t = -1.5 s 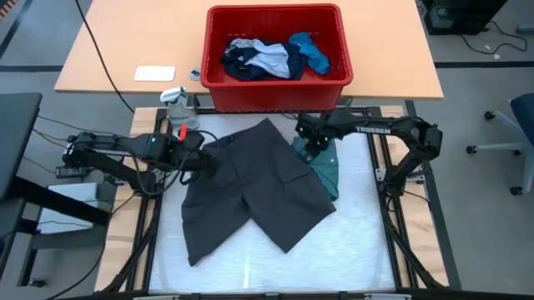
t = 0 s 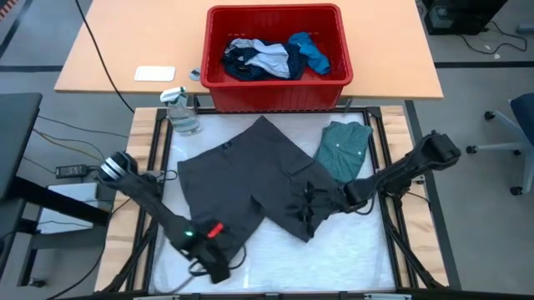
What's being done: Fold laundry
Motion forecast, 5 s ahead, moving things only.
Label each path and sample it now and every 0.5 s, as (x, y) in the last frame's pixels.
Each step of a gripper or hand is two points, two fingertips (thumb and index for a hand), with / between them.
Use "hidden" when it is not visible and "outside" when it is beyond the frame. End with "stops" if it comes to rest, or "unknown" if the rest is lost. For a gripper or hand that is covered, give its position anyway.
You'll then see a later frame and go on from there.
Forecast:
dark grey shorts: (255, 184) (261, 191) (267, 198) (273, 205) (277, 209) (281, 212) (285, 216) (269, 223) (253, 230) (251, 229) (249, 225)
robot's left gripper: (225, 247)/(229, 259) (227, 240)/(233, 248) (245, 251)/(245, 251) (242, 234)/(243, 237) (244, 233)/(248, 241) (235, 234)/(239, 242) (239, 233)/(243, 240) (227, 221)/(232, 227) (200, 256)/(207, 261) (216, 206)/(223, 211) (206, 192)/(212, 194)
robot's right gripper: (285, 215)/(286, 209) (289, 229)/(290, 223) (295, 240)/(296, 236) (298, 246)/(298, 242) (290, 274)/(287, 261) (279, 266)/(279, 264) (332, 237)/(331, 234) (316, 220)/(318, 216) (320, 224)/(322, 220) (304, 215)/(307, 212) (304, 213)/(307, 212)

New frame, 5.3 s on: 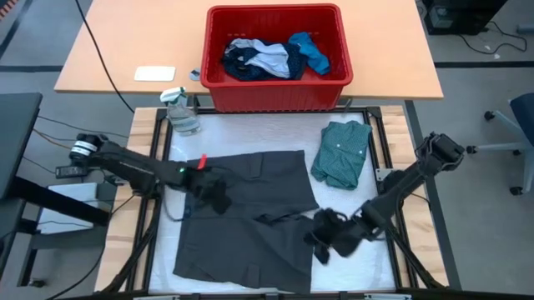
dark grey shorts: (248, 221) (248, 221) (248, 221) (252, 223) (257, 214) (258, 191) (259, 183) (256, 191) (250, 203) (244, 215) (245, 216)
robot's left gripper: (216, 195)/(221, 199) (207, 264)/(205, 273) (195, 277)/(192, 289) (199, 282)/(199, 282) (203, 230)/(203, 230) (204, 169)/(205, 170) (204, 159)/(210, 162) (223, 192)/(226, 196) (201, 217)/(203, 222) (211, 207)/(214, 211) (224, 226)/(229, 228)
robot's right gripper: (303, 241)/(305, 238) (304, 295)/(301, 282) (299, 289)/(300, 277) (310, 295)/(310, 294) (313, 228)/(313, 228) (300, 151)/(300, 151) (296, 138)/(301, 133) (284, 167)/(286, 163) (289, 203)/(291, 201) (267, 198)/(268, 196) (282, 200)/(282, 199)

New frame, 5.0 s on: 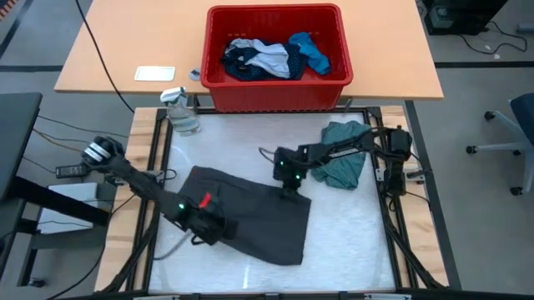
dark grey shorts: (245, 216) (267, 221) (271, 222) (271, 222) (272, 220) (273, 217) (274, 174) (269, 151) (279, 189) (282, 179) (284, 169)
robot's left gripper: (224, 226)/(229, 228) (231, 211)/(236, 214) (226, 220)/(233, 221) (209, 209)/(224, 207) (221, 198)/(233, 195) (242, 184)/(243, 184) (242, 151)/(242, 151) (251, 185)/(251, 186) (253, 220)/(253, 221) (252, 182)/(253, 182) (249, 171)/(252, 173)
robot's right gripper: (282, 200)/(282, 199) (304, 217)/(304, 216) (280, 181)/(279, 175) (267, 174)/(273, 165) (263, 183)/(269, 177) (264, 182)/(265, 182) (269, 137)/(269, 135) (278, 147)/(278, 145) (295, 207)/(295, 206) (290, 186)/(290, 185) (290, 175)/(292, 174)

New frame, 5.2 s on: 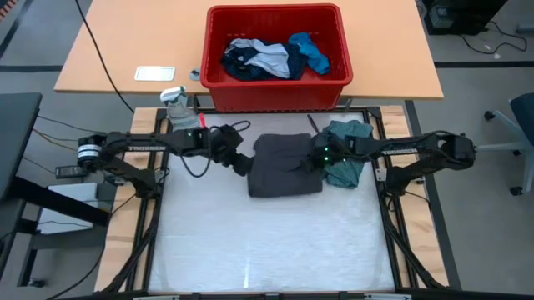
dark grey shorts: (285, 165) (283, 164) (274, 167) (259, 177) (244, 186) (239, 189) stops
green checked shirt: (345, 153) (346, 152) (346, 152) (346, 152) (346, 152) (342, 157) (336, 166) (328, 174) (319, 183) stops
robot's left gripper: (246, 163)/(249, 165) (264, 160)/(267, 162) (249, 183)/(251, 185) (231, 186)/(233, 187) (209, 175)/(211, 176) (218, 170)/(220, 172) (231, 182)/(233, 183) (236, 176)/(238, 178) (280, 167)/(284, 174) (300, 168)/(304, 175) (301, 179)/(305, 184)
robot's right gripper: (299, 164)/(302, 162) (298, 170)/(302, 168) (309, 165)/(313, 163) (282, 172)/(285, 169) (255, 185)/(256, 183) (315, 170)/(316, 164) (331, 183)/(336, 172) (298, 202)/(305, 194) (309, 198)/(321, 198) (330, 197)/(342, 198) (320, 196)/(329, 198)

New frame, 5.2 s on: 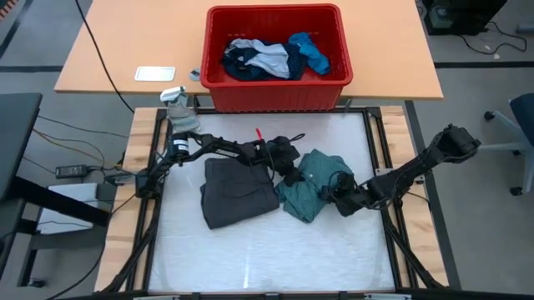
dark grey shorts: (239, 189) (239, 190) (239, 191) (239, 191) (239, 191) (239, 193) (239, 193) (239, 194) (235, 202) (233, 203) (223, 208)
green checked shirt: (315, 184) (309, 181) (303, 178) (269, 165) (238, 181) (233, 179) (238, 185) (236, 187) (232, 194) (230, 196) (219, 199)
robot's left gripper: (302, 184)/(303, 187) (306, 189)/(306, 190) (308, 182)/(308, 183) (262, 164)/(262, 164) (239, 183)/(239, 183) (226, 182)/(226, 182) (227, 189)/(231, 190) (230, 172)/(234, 174) (211, 185)/(214, 186) (241, 177)/(243, 179) (245, 204)/(245, 204)
robot's right gripper: (319, 193)/(327, 195) (311, 185)/(312, 185) (303, 179)/(303, 179) (268, 165)/(269, 164) (243, 189)/(243, 188) (253, 184)/(254, 184) (267, 186)/(270, 184) (247, 175)/(250, 173) (244, 184)/(245, 181) (263, 159)/(266, 156) (274, 148)/(276, 145)

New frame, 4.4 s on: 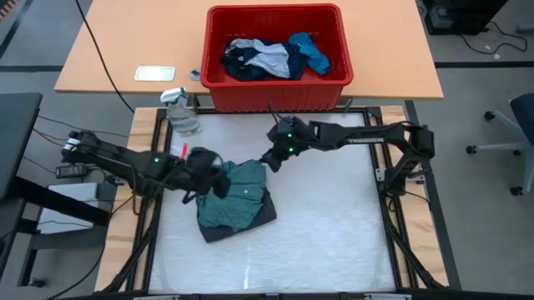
dark grey shorts: (235, 203) (225, 207) (215, 210) (205, 210) (195, 210) stops
green checked shirt: (232, 195) (221, 198) (210, 201) (201, 202) (192, 202) stops
red plastic basket: (276, 58) (276, 58) (276, 58) (276, 58) (276, 58) (277, 61) (278, 65) (279, 69) stops
bright blue garment: (310, 52) (310, 52) (310, 52) (310, 52) (310, 52) (312, 57) (316, 63) (319, 70) (319, 63) (311, 106) (320, 172)
navy dotted garment: (264, 62) (264, 62) (264, 62) (264, 62) (264, 62) (265, 65) (267, 69) (269, 72) (272, 75) stops
pale blue-grey garment: (265, 57) (265, 57) (265, 57) (265, 57) (265, 57) (267, 59) (269, 63) (272, 66) stops
hand on the right: outside outside outside outside (322, 264)/(340, 247) (329, 259)/(346, 242) (337, 252)/(352, 234) (345, 245)/(359, 227) (358, 263)/(370, 243) outside outside
robot's left gripper: (225, 172)/(228, 174) (247, 202)/(247, 203) (216, 214)/(216, 214) (216, 194)/(218, 195) (230, 96)/(237, 100) (246, 84)/(251, 87) (254, 97)/(258, 100) (253, 94)/(258, 97) (252, 80)/(257, 84) (268, 78)/(272, 83) (295, 116)/(300, 122)
robot's right gripper: (259, 161)/(262, 157) (271, 152)/(274, 149) (285, 137)/(287, 134) (296, 107)/(298, 103) (293, 63)/(298, 61) (296, 94)/(301, 92) (308, 66)/(315, 60) (320, 83)/(325, 76) (321, 59)/(322, 58) (320, 83)/(320, 82) (330, 166)/(329, 166)

